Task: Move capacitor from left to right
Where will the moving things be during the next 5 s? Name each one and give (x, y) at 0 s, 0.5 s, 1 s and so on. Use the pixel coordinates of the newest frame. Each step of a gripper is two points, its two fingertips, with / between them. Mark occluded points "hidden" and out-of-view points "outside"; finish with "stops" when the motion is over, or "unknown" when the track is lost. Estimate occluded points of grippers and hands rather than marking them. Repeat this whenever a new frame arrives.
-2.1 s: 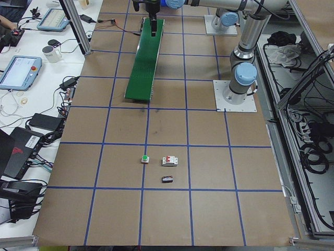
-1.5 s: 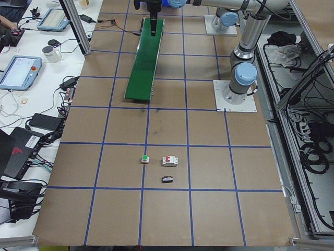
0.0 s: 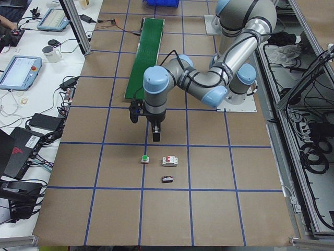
small dark capacitor: (167, 179) (167, 179) (167, 179) (167, 179) (167, 179) (167, 179) (166, 175) (163, 167) (159, 155) (141, 108) (139, 99)
robot's left gripper: (156, 140)/(156, 123) (161, 176)/(162, 158) (164, 185)/(164, 168) (163, 186)/(163, 169) (163, 186)/(163, 170) (164, 185)/(163, 170) (164, 181)/(164, 175) (166, 177)/(166, 171) (154, 158)/(155, 151) (137, 110)/(137, 104) (129, 92)/(131, 88)

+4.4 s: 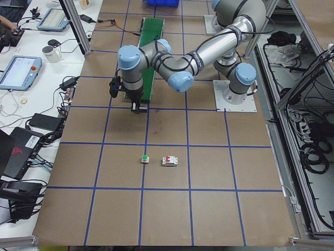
small dark capacitor: (141, 109) (139, 100) (137, 91) (136, 84) (137, 83) (137, 82) (138, 80) (140, 75) (141, 70) (141, 66) (142, 61)
robot's left gripper: (138, 114)/(139, 108) (130, 93)/(131, 88) (131, 89)/(132, 85) (134, 88)/(135, 84) (135, 89)/(136, 85) (133, 88)/(134, 82) (134, 78)/(136, 67) (146, 62)/(146, 51) (155, 51)/(154, 40) (156, 48)/(156, 38) (156, 48)/(156, 38)
robot's right gripper: outside outside outside outside outside outside (151, 3)/outside (147, 18)/(147, 12) (148, 21)/(147, 18) (149, 21)/(149, 18) (151, 22)/(151, 19)

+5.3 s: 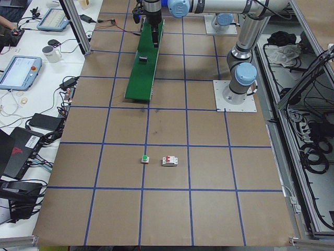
small dark capacitor: (143, 59) (144, 54) (145, 50) (146, 46) (147, 42) (148, 39) (148, 35) (149, 32) (150, 28) hidden hidden
robot's right gripper: (151, 24)/(151, 21) (149, 25)/(150, 22) (149, 26)/(150, 23) (149, 26)/(150, 23) (148, 26)/(150, 23) (149, 29)/(151, 25) (150, 31)/(151, 27) (150, 32)/(152, 28) (151, 32)/(152, 29) (148, 20)/(148, 17) outside

